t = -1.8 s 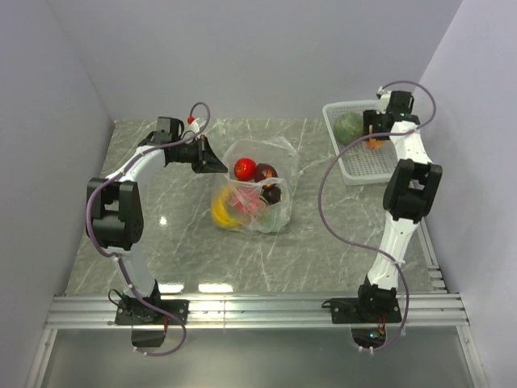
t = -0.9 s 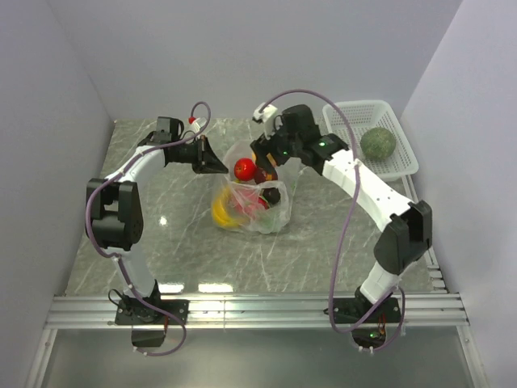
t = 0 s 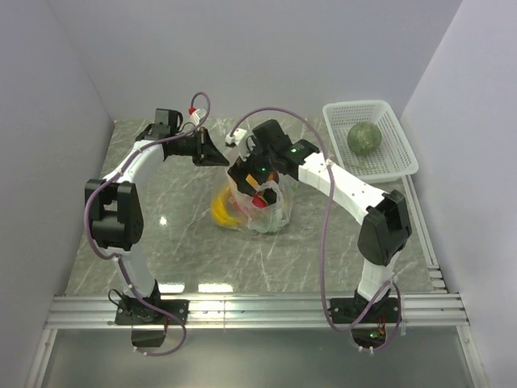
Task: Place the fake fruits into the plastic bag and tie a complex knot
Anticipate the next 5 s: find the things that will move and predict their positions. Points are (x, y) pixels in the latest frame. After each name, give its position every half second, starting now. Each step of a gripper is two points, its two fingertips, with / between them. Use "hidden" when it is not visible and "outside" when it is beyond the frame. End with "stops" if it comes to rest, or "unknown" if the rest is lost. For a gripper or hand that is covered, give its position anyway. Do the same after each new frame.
translucent printed plastic bag: (254, 187) (255, 185) (255, 185) (255, 186) (254, 188) (254, 189) (254, 189) (254, 189) (257, 185) (268, 182) (268, 179)
orange peach: (250, 179) (241, 174) (239, 174) (241, 173) (243, 174) (244, 175) (244, 175) (245, 174) (248, 186) (271, 196) (275, 196)
yellow bananas: (225, 209) (225, 207) (225, 207) (224, 206) (224, 206) (224, 206) (227, 206) (228, 205) (224, 203) (240, 193) (241, 190)
bright red apple: hidden (249, 167) (249, 167) (252, 168) (255, 169) (258, 169) (258, 168) (260, 168) (264, 170) (292, 195) (301, 193)
dark red apple: (267, 176) (267, 175) (267, 175) (268, 175) (269, 178) (270, 179) (271, 179) (273, 180) (277, 182) (296, 212) (297, 214)
pink dragon fruit: (251, 200) (248, 200) (248, 200) (247, 200) (249, 202) (251, 204) hidden hidden (241, 201) (244, 213) (244, 209)
robot's left gripper: (229, 163)/(229, 163) (228, 159)/(228, 159) (228, 159)/(228, 159) (225, 157)/(228, 155) (216, 155)/(227, 160) (252, 216)/(262, 229) (270, 206)/(283, 221) (277, 205)/(286, 212) (267, 182)/(267, 182) (201, 118)/(201, 118) (196, 126)/(196, 126)
robot's right gripper: (240, 190)/(253, 169) (289, 135)/(310, 116) (288, 159)/(303, 147) (289, 160)/(289, 160) (286, 163)/(286, 163) (285, 163)/(285, 163) (286, 163)/(286, 163) (287, 160)/(287, 160) (300, 152)/(300, 152) (332, 115)/(332, 115) (326, 115)/(326, 115)

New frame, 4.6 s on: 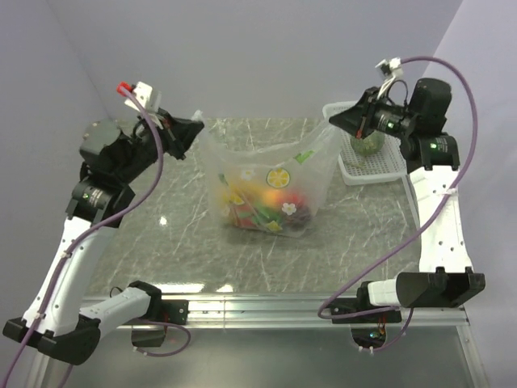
translucent printed plastic bag: (270, 182) (267, 179) (255, 181) (255, 182) (260, 183) (260, 185) (259, 187) (259, 187) (256, 188) (255, 190) (253, 192)
orange peach: (274, 197) (275, 196) (263, 184) (262, 186) (266, 191) (266, 191) (265, 191) (265, 191) (266, 190) (266, 191) (270, 192)
yellow bananas: (242, 192) (241, 190) (228, 181) (228, 180) (233, 181) stops
bright red apple: (296, 199) (301, 192) (287, 181) (287, 187) (292, 194) (292, 194) (294, 193) (295, 193) (291, 193) stops
dark red apple: (298, 216) (296, 213) (286, 200) (283, 205) (284, 213) stops
pink dragon fruit: (245, 215) (244, 208) (232, 195) (232, 195) (235, 198) (235, 200) (234, 200) (234, 200) (235, 200) (236, 201) (238, 203)
robot's left gripper: (202, 121)/(202, 121) (194, 123)/(194, 123) (194, 158)/(194, 158) (179, 130)/(193, 134) (187, 118)/(211, 143) (243, 165)/(247, 198) (258, 148)/(261, 179) (262, 150)/(263, 174) (257, 177)/(257, 177) (259, 182)/(259, 182) (248, 189)/(248, 189)
robot's right gripper: (330, 118)/(330, 118) (327, 111)/(327, 111) (306, 163)/(306, 163) (316, 143)/(316, 143) (315, 146)/(315, 146) (316, 149)/(316, 149) (317, 159)/(317, 159) (317, 167)/(317, 167) (313, 176)/(330, 149) (300, 171)/(313, 144) (284, 170)/(288, 162)

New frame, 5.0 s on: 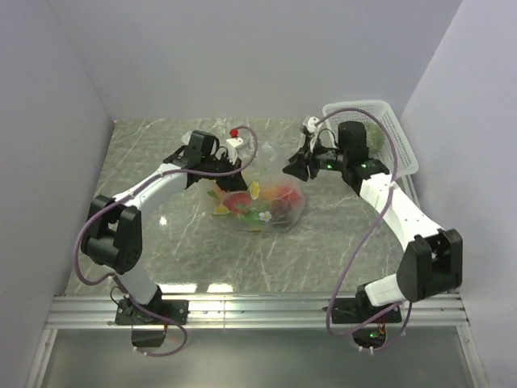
translucent printed plastic bag: (253, 192) (256, 195) (257, 197) (259, 200) stops
robot's left gripper: (248, 189)/(248, 189) (252, 200)/(252, 200) (254, 201)/(254, 201) (249, 205)/(249, 205) (256, 218)/(256, 218) (261, 216)/(261, 216) (248, 198)/(259, 206) (189, 187)/(207, 201) (192, 199)/(204, 207) (208, 186)/(217, 195) (221, 187)/(222, 191)
robot's right gripper: (283, 170)/(287, 162) (280, 177)/(289, 154) (262, 174)/(267, 154) (269, 162)/(269, 162) (276, 174)/(277, 174) (264, 181)/(273, 179) (267, 177)/(267, 177) (268, 180)/(268, 180) (268, 184)/(268, 184) stops

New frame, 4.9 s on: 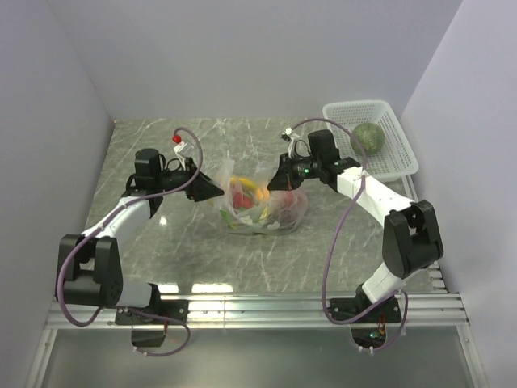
yellow bananas: (243, 187) (233, 188) (222, 195) stops
pink dragon fruit: (243, 201) (238, 205) (230, 204) stops
robot's left gripper: (220, 186)/(224, 192) (235, 199)/(235, 199) (248, 188)/(248, 188) (253, 191)/(253, 191) (254, 192)/(254, 192) (234, 177)/(237, 188) (255, 181)/(256, 184) (264, 178)/(264, 179) (235, 158)/(239, 174) (251, 183)/(251, 185) (258, 179)/(258, 179)
robot's right gripper: (268, 188)/(268, 188) (259, 183)/(259, 183) (252, 193)/(255, 192) (249, 197)/(256, 192) (254, 195)/(254, 195) (256, 194)/(256, 194) (256, 195)/(256, 195) (255, 195)/(255, 195) (255, 195)/(255, 195) (257, 199)/(257, 198) (257, 206)/(259, 199)

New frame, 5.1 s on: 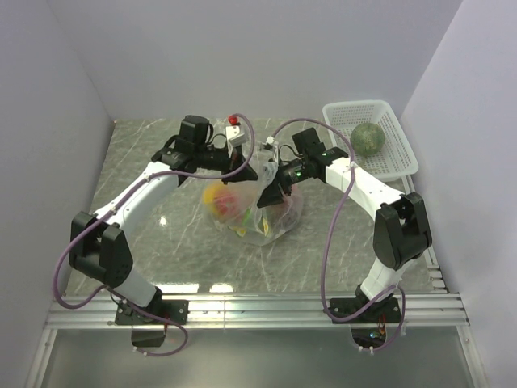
translucent printed plastic bag: (254, 206) (254, 206) (254, 205) (254, 205) (254, 205) (255, 205) (255, 206) (256, 210) (259, 215) (263, 217) (266, 222)
yellow bananas: (219, 194) (221, 193) (221, 192) (221, 192) (221, 192) (221, 192) (221, 193) (222, 197) (226, 200) (233, 199) (244, 195)
bright red apple: (287, 195) (287, 195) (287, 195) (287, 195) (288, 196) (288, 196) (288, 197) (289, 199) (291, 207) (294, 221) (296, 231)
dark red apple: (279, 213) (278, 213) (278, 213) (278, 213) (279, 213) (279, 213) (279, 213) (279, 215) (278, 223) (278, 234) (277, 244)
pink dragon fruit: (229, 204) (232, 204) (233, 203) (233, 203) (233, 203) (233, 203) (233, 204) (235, 208) (238, 209) (242, 208) (246, 207)
robot's left gripper: (258, 178)/(258, 178) (263, 185)/(263, 185) (228, 144)/(234, 159) (239, 154)/(245, 163) (244, 169)/(249, 173) (242, 170)/(247, 172) (243, 168)/(243, 168) (248, 209)/(248, 209) (260, 212)/(260, 212) (253, 190)/(253, 190) (249, 200)/(249, 200)

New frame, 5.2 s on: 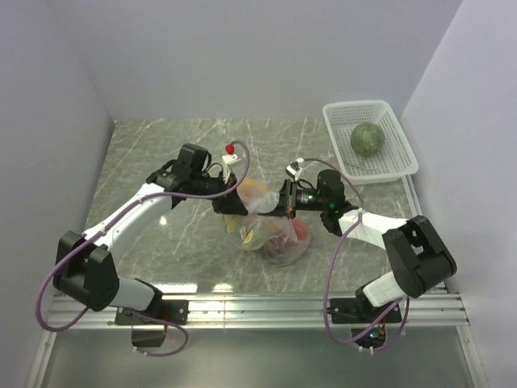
robot's left gripper: (248, 213)/(248, 213) (257, 223)/(257, 223) (255, 210)/(255, 210) (251, 208)/(251, 208) (248, 221)/(248, 221) (253, 210)/(253, 210) (254, 208)/(254, 208) (254, 208)/(254, 208) (254, 208)/(254, 208) (254, 205)/(254, 205) (248, 207)/(248, 207)
robot's right gripper: (258, 211)/(258, 211) (256, 213)/(256, 213) (258, 218)/(259, 218) (256, 216)/(256, 216) (256, 217)/(256, 217) (271, 210)/(281, 198) (269, 207)/(273, 177) (270, 213)/(268, 181) (262, 220)/(256, 189) (255, 214)/(255, 183) (258, 190)/(258, 186)

